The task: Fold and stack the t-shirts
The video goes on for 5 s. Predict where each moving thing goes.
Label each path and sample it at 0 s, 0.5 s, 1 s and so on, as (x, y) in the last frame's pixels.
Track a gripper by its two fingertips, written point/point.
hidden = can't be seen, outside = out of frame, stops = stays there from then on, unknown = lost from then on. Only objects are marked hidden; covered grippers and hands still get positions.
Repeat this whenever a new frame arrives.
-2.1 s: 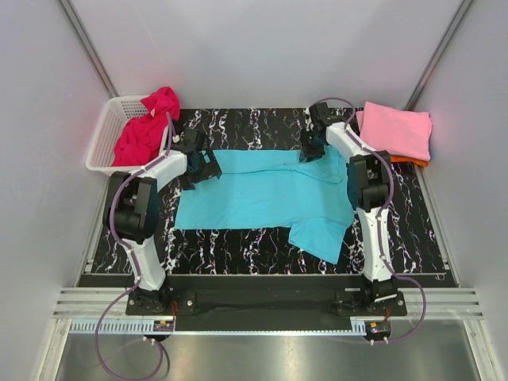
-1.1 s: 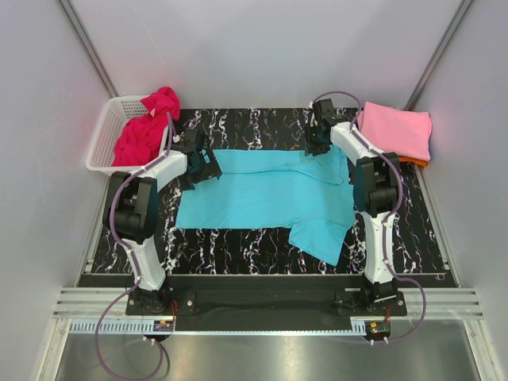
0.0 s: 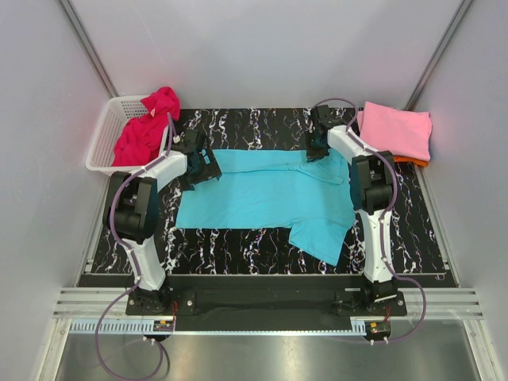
robot's left gripper: (195, 188)/(217, 179) (194, 190)/(217, 181) (193, 195)/(216, 185) (193, 195)/(216, 186) (205, 166)/(226, 156) (202, 168)/(222, 157) (201, 169)/(221, 158) (196, 164)/(218, 154) (192, 182)/(214, 172) (197, 191)/(220, 182) (197, 193)/(219, 184)
robot's right gripper: (309, 160)/(310, 160) (312, 160)/(313, 160) (303, 206)/(308, 206) (306, 195)/(313, 196) (316, 175)/(321, 176) (329, 166)/(334, 168) (336, 157)/(340, 159) (334, 150)/(355, 156) (339, 168)/(355, 173) (340, 168)/(348, 171) (343, 173)/(352, 176)

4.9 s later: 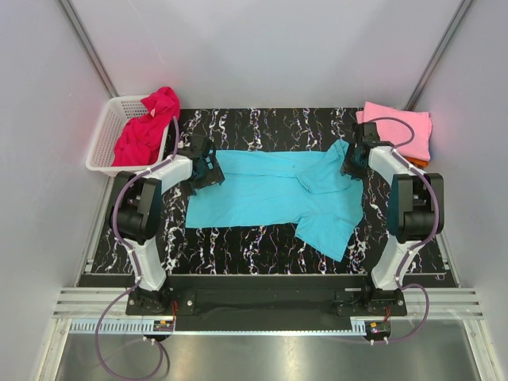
turquoise t-shirt: (279, 194) (279, 194) (279, 194) (279, 194) (280, 194) (282, 194) (283, 194) (283, 194) (282, 194) (283, 194) (286, 205)
robot's left gripper: (197, 193)/(219, 184) (196, 194)/(219, 184) (196, 194)/(218, 184) (192, 193)/(214, 182) (188, 185)/(207, 171) (189, 176)/(205, 162) (188, 168)/(201, 157) (193, 165)/(198, 162) (193, 163)/(193, 163) (172, 138)/(172, 138) (133, 161)/(133, 161)
robot's right gripper: (343, 174)/(352, 177) (343, 180)/(352, 184) (342, 183)/(351, 186) (346, 185)/(346, 185) (352, 174)/(352, 174) (354, 175)/(354, 175) (358, 180)/(358, 180) (357, 180)/(357, 180) (357, 179)/(357, 179) (386, 149)/(386, 149) (440, 154)/(440, 154)

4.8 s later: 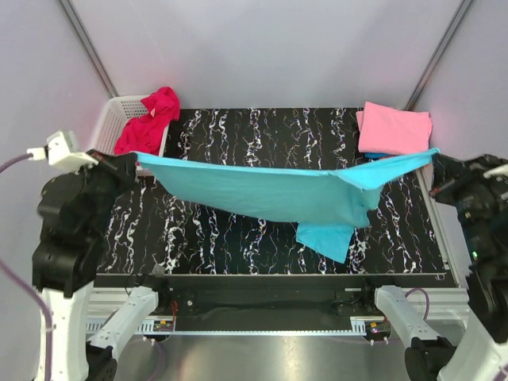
turquoise t-shirt: (287, 194) (283, 226) (284, 196) (298, 168) (289, 206) (270, 222) (264, 211) (263, 206) (261, 210) (260, 214) (259, 215)
robot's left gripper: (135, 152)/(135, 152) (125, 152)/(125, 152) (179, 119)/(179, 119) (149, 131)/(149, 131) (111, 139)/(111, 139) (183, 146)/(183, 146) (193, 142)/(193, 142) (183, 141)/(183, 141) (179, 138)/(179, 138) (172, 151)/(172, 151) (171, 160)/(171, 160)
robot's right gripper: (435, 149)/(435, 149) (446, 150)/(446, 150) (382, 93)/(382, 93) (418, 111)/(418, 111) (435, 130)/(435, 130) (347, 129)/(347, 129) (327, 131)/(327, 131) (327, 144)/(327, 144) (321, 149)/(321, 149) (327, 181)/(327, 181) (331, 179)/(331, 179)

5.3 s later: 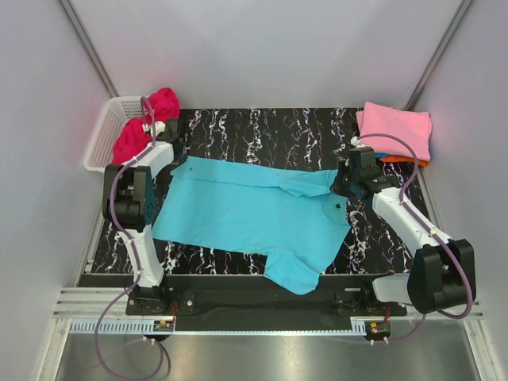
robot's left gripper: (170, 168)/(174, 165) (186, 173)/(203, 163) (243, 184)/(252, 181) (269, 188)/(275, 185) (287, 192)/(296, 189) (293, 195)/(302, 192) (299, 193)/(305, 191) (300, 192)/(301, 192) (298, 192)/(304, 191) (296, 191)/(303, 189) (300, 185)/(307, 184)
robot's right gripper: (331, 188)/(331, 188) (330, 196)/(330, 196) (323, 191)/(323, 191) (321, 164)/(321, 164) (317, 168)/(317, 168) stops

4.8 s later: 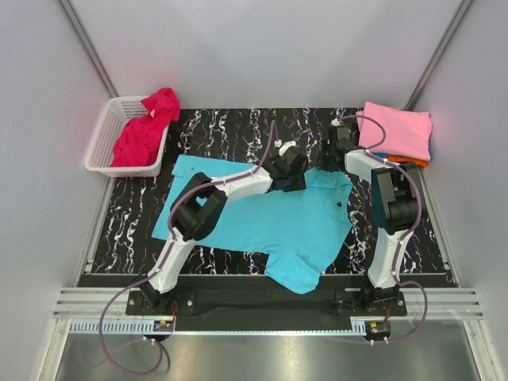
robot's left gripper: (298, 187)/(305, 186) (299, 188)/(307, 187) (298, 189)/(300, 188) (298, 189)/(298, 189) (293, 192)/(293, 192) (292, 193)/(293, 193) (296, 191)/(303, 190) stops
robot's right gripper: (318, 166)/(318, 166) (319, 168)/(319, 168) (318, 168)/(318, 168) (318, 168)/(318, 168) (321, 171)/(321, 171) (326, 168)/(326, 168) (326, 173)/(326, 173) stops

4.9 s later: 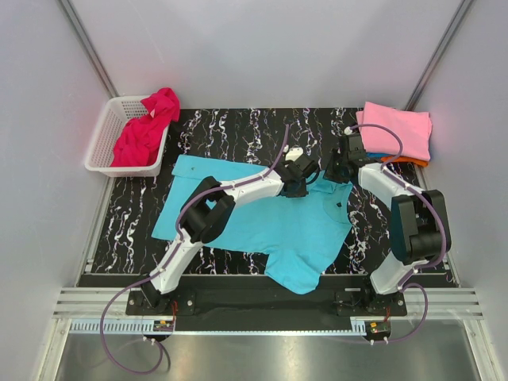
turquoise t-shirt: (259, 215) (259, 215) (259, 215) (259, 215) (259, 216) (259, 217) (259, 217) (258, 216) (257, 214) (257, 205) (259, 196)
robot's left gripper: (296, 192)/(300, 192) (298, 192)/(299, 192) (298, 186)/(298, 186) (291, 191)/(291, 191) (285, 202)/(285, 202) (279, 209)/(279, 209) (263, 205)/(280, 204) (224, 212)/(241, 207) (216, 215)/(234, 208) (218, 212)/(236, 204) (221, 192)/(238, 185)
robot's right gripper: (325, 177)/(325, 177) (325, 177)/(325, 177) (324, 177)/(324, 177) (330, 182)/(330, 182) (325, 213)/(325, 213) (324, 217)/(324, 217) (326, 215)/(327, 215) (309, 211)/(310, 212) (307, 205)/(307, 205) (307, 184)/(308, 184) (309, 177)/(310, 177)

